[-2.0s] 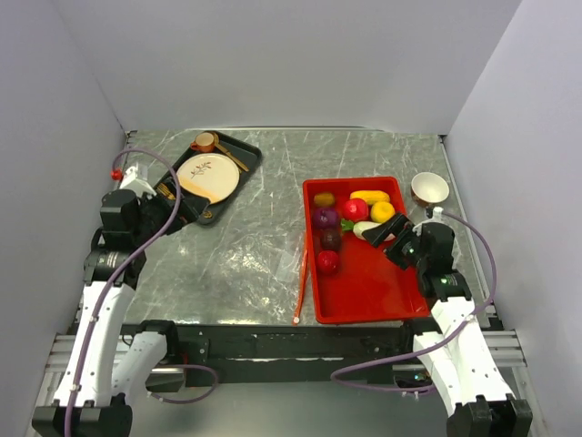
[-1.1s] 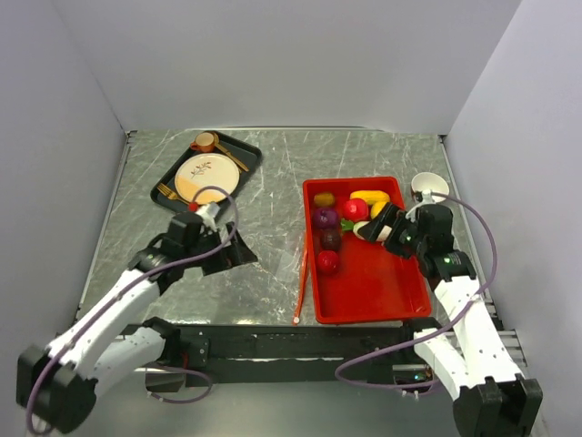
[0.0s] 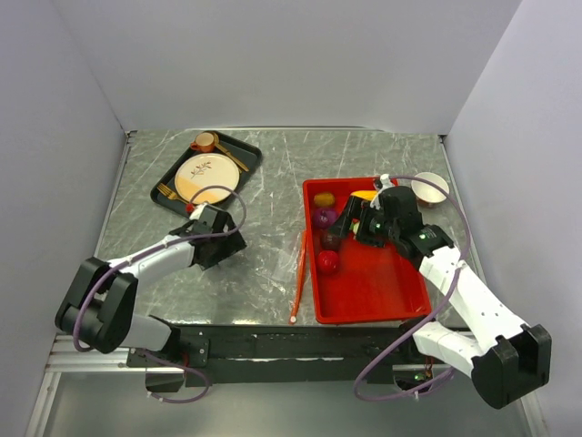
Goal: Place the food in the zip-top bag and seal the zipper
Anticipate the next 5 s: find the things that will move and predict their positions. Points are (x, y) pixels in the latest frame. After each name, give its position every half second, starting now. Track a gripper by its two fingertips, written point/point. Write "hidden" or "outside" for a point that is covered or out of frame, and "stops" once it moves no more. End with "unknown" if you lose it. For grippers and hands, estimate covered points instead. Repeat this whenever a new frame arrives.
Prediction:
clear zip-top bag with orange zipper: (255, 269) (240, 268) (240, 268) (240, 268) (240, 268) (241, 268) (243, 268) (241, 265) (238, 257) (236, 254) (238, 252)
robot's left gripper: (216, 261)/(241, 247) (193, 266)/(218, 248) (213, 230)/(242, 218) (250, 251)/(281, 251) (266, 258)/(295, 259) (272, 263)/(294, 264) (279, 261)/(287, 261) (278, 261)/(278, 261) (265, 242)/(265, 242) (262, 241)/(263, 241) (269, 240)/(269, 240)
robot's right gripper: (328, 230)/(353, 237) (325, 232)/(350, 237) (327, 231)/(352, 236) (342, 222)/(370, 231) (347, 221)/(375, 231) (350, 222)/(378, 232) (350, 223)/(379, 233) (347, 223)/(375, 233) (330, 215)/(352, 222) (290, 232)/(304, 234) (275, 239)/(286, 239)

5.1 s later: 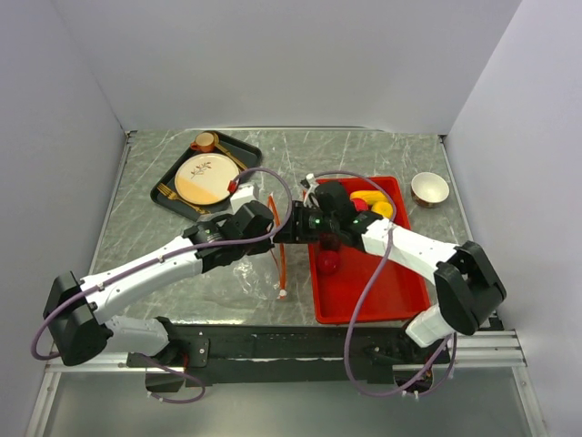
clear zip-top bag with orange zipper: (238, 252) (237, 250) (236, 249) (232, 245) (232, 241) stops
robot's left gripper: (269, 240)/(269, 240) (255, 238)/(255, 238) (231, 229)/(235, 228) (246, 233)/(271, 227) (251, 248)/(274, 244) (249, 248)/(267, 245) (256, 240)/(261, 239) (242, 237)/(242, 237) (230, 236)/(230, 236) (239, 233)/(239, 233) (245, 232)/(245, 232)
robot's right gripper: (273, 240)/(284, 240) (275, 237)/(275, 237) (273, 238)/(273, 238) (267, 235)/(267, 235) (268, 232)/(268, 232) (271, 233)/(271, 233) (272, 236)/(272, 236) (271, 233)/(271, 233) (275, 235)/(275, 235) (272, 233)/(279, 234) (292, 219)/(316, 225)

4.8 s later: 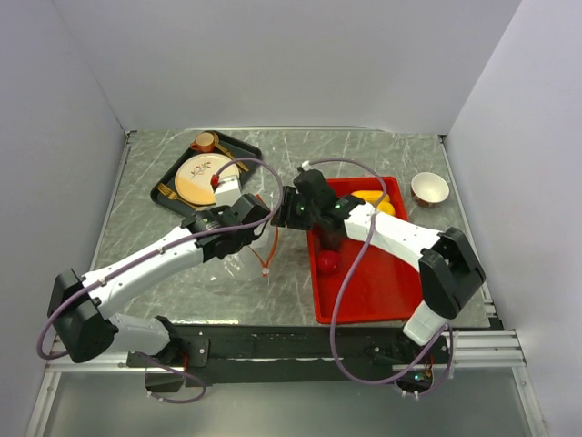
white radish with green leaves: hidden hidden (369, 230) (369, 231) (369, 234) (366, 236) (350, 228) (331, 222) (305, 223) (287, 231) (277, 239)
robot's left gripper: (243, 232)/(243, 232) (248, 234)/(248, 234) (251, 231)/(251, 231) (252, 230)/(252, 230) (252, 231)/(252, 231) (253, 232)/(253, 232) (253, 232)/(253, 232) (257, 232)/(257, 232) stops
robot's right gripper: (272, 222)/(287, 225) (339, 214)/(365, 228) (357, 221)/(382, 239) (372, 221)/(391, 243) (378, 221)/(397, 241) (378, 225)/(391, 238) (383, 214)/(395, 226) (341, 201)/(356, 210) (312, 199)/(329, 205) (289, 205)/(307, 208) (276, 210)/(296, 211)

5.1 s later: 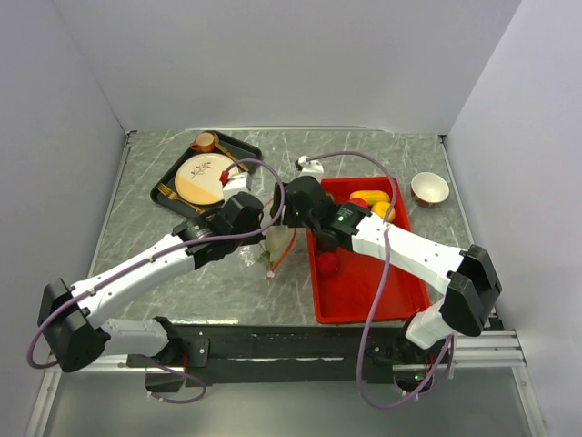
white radish with green leaves: (276, 239) (248, 245) (242, 246) stops
small red fruit: (327, 264) (327, 264) (327, 264) (327, 264) (327, 264) (327, 264) (327, 264) (327, 264) (327, 264) (329, 262) (319, 248)
robot's right gripper: (271, 211)/(295, 211) (282, 212)/(310, 214) (277, 224)/(301, 225) (279, 210)/(301, 210) (273, 212)/(279, 211) (292, 210)/(292, 210) (284, 208)/(299, 208) (325, 227)/(347, 233) (323, 258)/(345, 263) (322, 260)/(342, 265) (317, 235)/(336, 240)

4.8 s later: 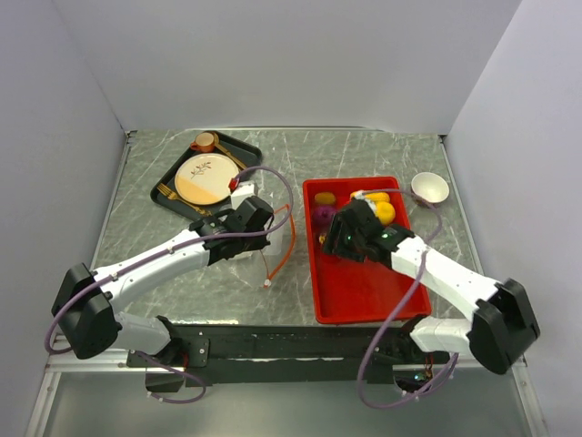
clear zip-top bag with orange zipper: (246, 244) (246, 244) (246, 242) (246, 240) (240, 230) stops
white radish with green leaves: (241, 248) (241, 248) (239, 249) (238, 249) (231, 246) (224, 244) stops
small red fruit: (329, 252) (298, 239) (281, 232) (272, 237) (257, 228) hidden hidden hidden hidden hidden hidden
robot's left gripper: (262, 238)/(262, 238) (263, 237)/(263, 237) (264, 234)/(264, 234) (261, 232)/(261, 232) (246, 218)/(246, 218) (240, 223)/(240, 223) (244, 224)/(244, 224) (245, 225)/(245, 225) (246, 225)/(246, 225) stops
robot's right gripper: (323, 249)/(342, 254) (293, 235)/(312, 239) (270, 230)/(289, 233) (266, 223)/(293, 227) (292, 216)/(321, 222) (310, 225)/(338, 235) (319, 233)/(346, 244) (318, 233)/(341, 242) (318, 233)/(336, 241) (322, 233)/(340, 241) (324, 230)/(341, 238)

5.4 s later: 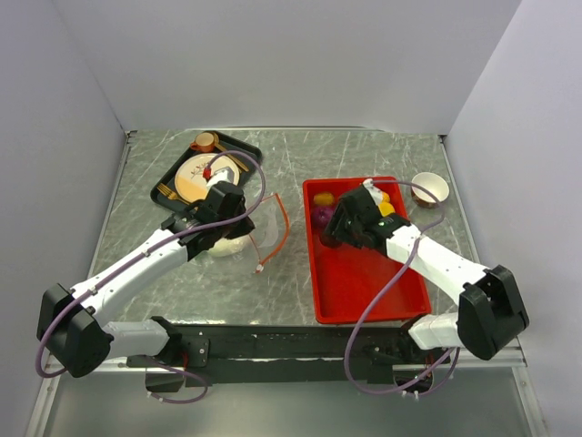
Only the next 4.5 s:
dark maroon fruit: (330, 237) (324, 226) (297, 228) (276, 232) (261, 238) (260, 237) (260, 241) (258, 242) (259, 242) (262, 243)
robot's left gripper: (252, 224)/(252, 224) (253, 223)/(253, 223) (255, 225)/(255, 225) (256, 226)/(256, 226) (252, 224)/(252, 224) (247, 211)/(247, 211) (249, 223)/(249, 223) (251, 227)/(251, 227) stops
robot's right gripper: (327, 230)/(344, 238) (319, 220)/(336, 227) (291, 222)/(308, 226) (269, 222)/(287, 224) (273, 223)/(301, 225) (323, 204)/(350, 216) (329, 207)/(357, 217) (320, 210)/(344, 220) (316, 213)/(340, 223) (318, 215)/(339, 223)

